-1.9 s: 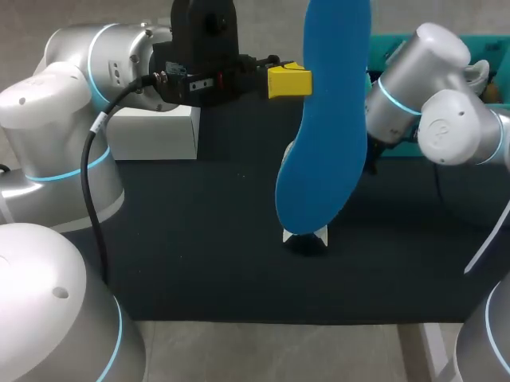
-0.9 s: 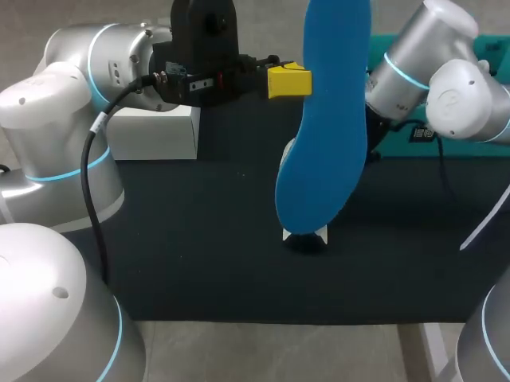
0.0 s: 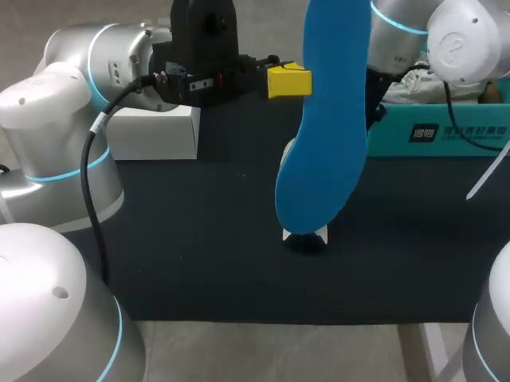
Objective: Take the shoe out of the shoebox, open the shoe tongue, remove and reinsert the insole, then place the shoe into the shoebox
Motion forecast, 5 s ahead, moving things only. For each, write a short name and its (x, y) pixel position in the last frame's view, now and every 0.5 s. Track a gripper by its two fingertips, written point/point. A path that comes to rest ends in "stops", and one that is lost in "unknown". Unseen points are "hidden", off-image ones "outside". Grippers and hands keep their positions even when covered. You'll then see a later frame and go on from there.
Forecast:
blue and black insole: (329, 118) (329, 118) (329, 118) (329, 118) (329, 118) (329, 111) (329, 102) (329, 93) (332, 94) (336, 98) (339, 102)
robot's left gripper: (312, 82)/(312, 82) (312, 82)/(312, 82) (312, 82)/(312, 82) (312, 82)/(312, 82) (312, 82)/(312, 82) (312, 82)/(312, 82) (307, 80)/(307, 80) (313, 85)/(313, 85) (315, 82)/(315, 82) (324, 87)/(324, 87) (321, 121)/(321, 121)
robot's right gripper: (308, 150)/(344, 151) (331, 104)/(363, 122) (380, 76)/(395, 112) (392, 50)/(391, 91) (389, 42)/(381, 86) (370, 53)/(367, 96) (370, 51)/(368, 94) (370, 52)/(368, 94) (371, 51)/(368, 94) (370, 51)/(368, 94) (366, 54)/(366, 96)

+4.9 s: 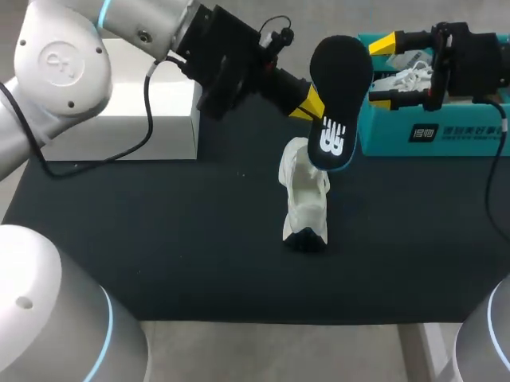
blue and black insole: (339, 101) (340, 105) (341, 109) (342, 113) (335, 119) (329, 124) (326, 127) (320, 127) stops
robot's left gripper: (321, 116)/(321, 116) (325, 129)/(325, 129) (329, 118)/(329, 118) (324, 120)/(317, 125) (329, 76)/(285, 99) (344, 55)/(286, 73) (339, 32)/(280, 41) (354, 34)/(294, 40) (351, 36)/(291, 40) (356, 40)/(295, 44) (356, 43)/(296, 59)
robot's right gripper: (368, 53)/(367, 96) (356, 52)/(357, 93) (340, 74)/(341, 88) (339, 83)/(340, 85) (333, 94)/(333, 97) (328, 97)/(328, 99) (326, 101)/(325, 104) (320, 100)/(320, 102) stops

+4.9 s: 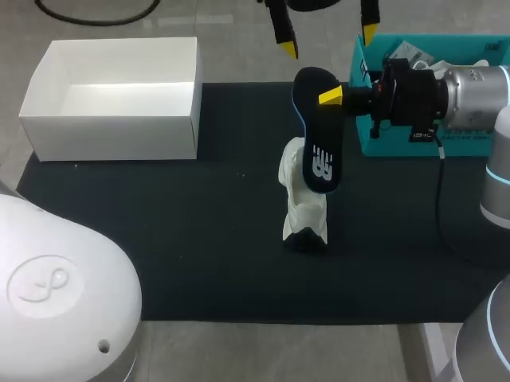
blue and black insole: (320, 128) (322, 127) (324, 127) (326, 126) (320, 122) (315, 119) (312, 117) stops
robot's left gripper: (362, 43)/(301, 56) (326, 47)/(275, 78) (296, 44)/(255, 78) (298, 49)/(263, 86) (301, 61)/(273, 102) (305, 68)/(288, 109) (308, 85)/(301, 104) (304, 94)/(303, 96) stops
robot's right gripper: (319, 102)/(319, 104) (325, 99)/(325, 102) (325, 98)/(325, 100) (325, 99)/(325, 101) (324, 93)/(324, 96) (314, 89)/(313, 92) (311, 90)/(311, 93) (309, 92)/(308, 94) stops

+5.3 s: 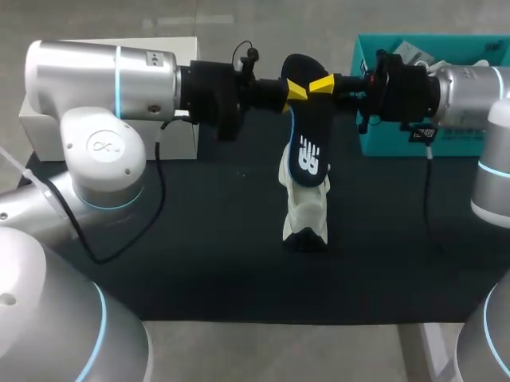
blue and black insole: (308, 119) (307, 122) (306, 122) (306, 122) (306, 126) (307, 130) (307, 131) (309, 130) (310, 129) (309, 132) (306, 147)
robot's left gripper: (305, 98)/(305, 99) (302, 100)/(302, 102) (301, 100)/(300, 101) (301, 100)/(300, 101) (303, 103)/(303, 105) (302, 108)/(302, 109) (303, 109)/(303, 110) (304, 107)/(304, 108) (306, 106)/(305, 108) (306, 106)/(305, 108) (300, 124)/(300, 126)
robot's right gripper: (309, 89)/(308, 95) (326, 80)/(325, 116) (362, 83)/(371, 120) (370, 96)/(384, 130) (444, 87)/(464, 119) (479, 82)/(503, 113) (480, 90)/(500, 121) (473, 89)/(493, 119) stops

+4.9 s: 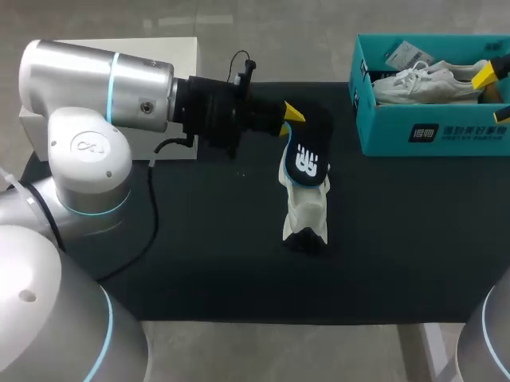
blue and black insole: (308, 143) (300, 162) (313, 189) (327, 200) (327, 202) (320, 201) (318, 204) (317, 194) stops
robot's left gripper: (303, 122)/(303, 124) (289, 155)/(289, 157) (305, 178)/(305, 180) (321, 190)/(320, 192) (319, 193)/(318, 195) (312, 196)/(312, 197) (309, 197)/(308, 199) (306, 192)/(306, 193) (305, 190)/(305, 191) (311, 188)/(309, 194) (304, 193)/(304, 194)

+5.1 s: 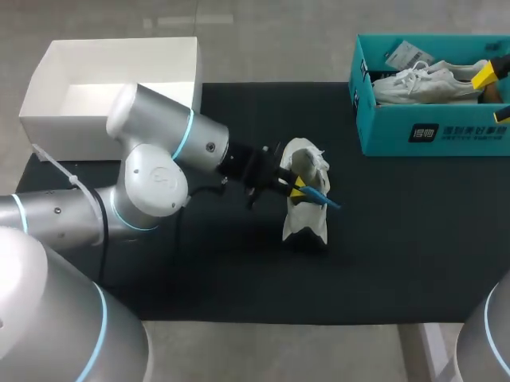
blue and black insole: (316, 195) (315, 193) (314, 194) (312, 194) (312, 194) (311, 193) (311, 193) (311, 193) (310, 192) (308, 190) (305, 189)
robot's left gripper: (305, 192)/(305, 193) (304, 188)/(304, 189) (310, 190)/(309, 192) (304, 194)/(304, 194) (304, 189)/(303, 190) (312, 180)/(300, 203) (308, 192)/(304, 200) (302, 196)/(302, 196) (308, 185)/(305, 192) (306, 193)/(303, 198) (299, 193)/(299, 193)

